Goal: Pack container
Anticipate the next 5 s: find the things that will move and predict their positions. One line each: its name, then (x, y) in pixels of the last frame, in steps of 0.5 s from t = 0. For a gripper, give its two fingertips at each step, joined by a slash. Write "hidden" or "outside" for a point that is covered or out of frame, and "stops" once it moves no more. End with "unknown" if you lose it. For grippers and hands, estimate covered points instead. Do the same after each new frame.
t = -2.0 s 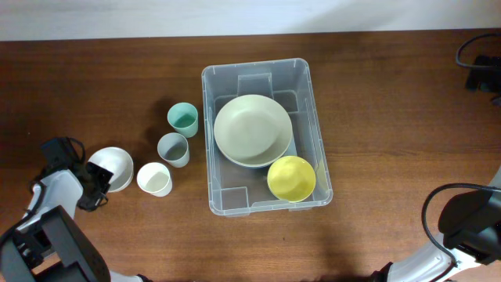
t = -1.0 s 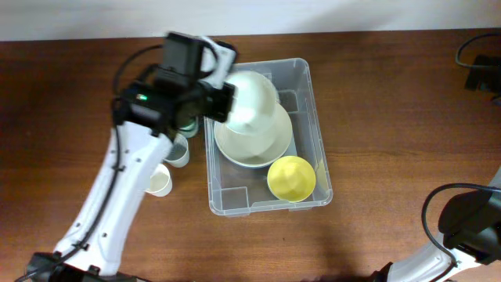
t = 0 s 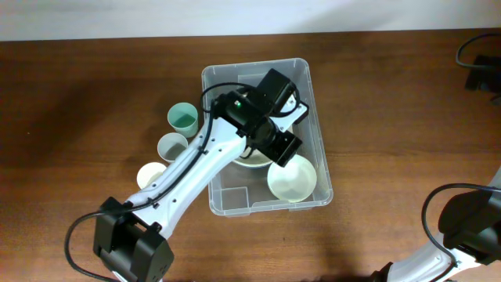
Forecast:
green cup: (183, 119) (183, 119) (183, 119) (183, 118) (187, 111) (221, 106) (236, 122) (239, 152) (237, 178) (233, 181) (233, 182)
robot's left gripper: (270, 138)/(293, 154) (188, 96)/(217, 103) (134, 96)/(168, 95) (158, 114)/(178, 113) (168, 107)/(168, 107) (179, 88)/(179, 88) (250, 113)/(250, 113) (250, 132)/(250, 132) (222, 161)/(234, 165) (204, 134)/(226, 139) (143, 124)/(169, 123)

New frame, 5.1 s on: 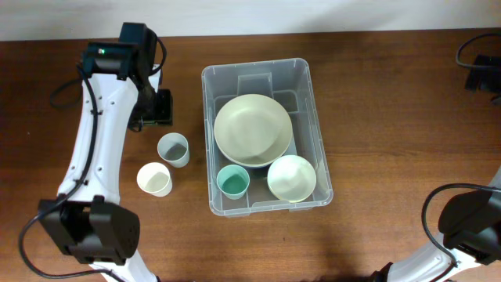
grey cup: (174, 150) (174, 150) (187, 138) (214, 106) (232, 154) (232, 179) stops
cream cup: (155, 179) (155, 179) (155, 179) (155, 179) (155, 179) (155, 179) (155, 179) (155, 179) (155, 179) (151, 171) (156, 122)
robot's left gripper: (143, 124)/(168, 123) (157, 143)/(177, 141) (165, 147)/(165, 147) (201, 106)/(201, 106) (221, 152)/(221, 152) (207, 161)/(230, 166) (189, 144)/(215, 143) (161, 156)/(180, 144) (158, 168)/(173, 155) (165, 173)/(165, 173) (169, 96)/(169, 96)

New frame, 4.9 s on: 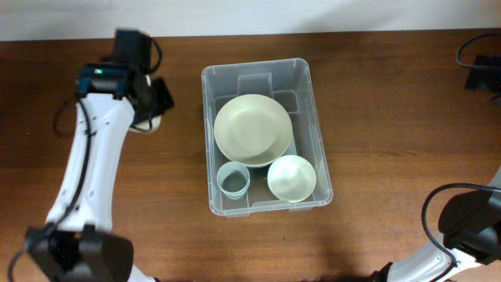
cream cup: (143, 117) (207, 144) (216, 155) (225, 167) (233, 175) stops
robot's left gripper: (158, 108)/(159, 108) (222, 141)/(223, 141) (244, 165)/(244, 165) (226, 162)/(266, 170) (148, 98)/(190, 87) (73, 98)/(112, 74) stops
robot's right gripper: (475, 79)/outside (474, 79)/outside (474, 79)/outside (474, 79)/outside (474, 79)/outside (474, 79)/outside (474, 79)/outside (474, 79)/outside (450, 25)/outside (417, 106)/(480, 101) (375, 147)/(427, 142)

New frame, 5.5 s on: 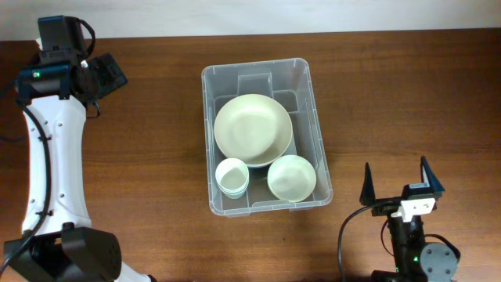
robot's left gripper: (72, 98)/(112, 74) (72, 98)/(112, 74) (72, 98)/(112, 74) (72, 98)/(112, 74) (73, 103)/(113, 80) (68, 103)/(108, 79) (15, 148)/(60, 108) (52, 187)/(86, 157) (90, 180)/(123, 161) (101, 181)/(139, 168) (112, 184)/(153, 174)
robot's right gripper: (368, 163)/(417, 158) (359, 167)/(406, 161) (359, 172)/(404, 169) stops

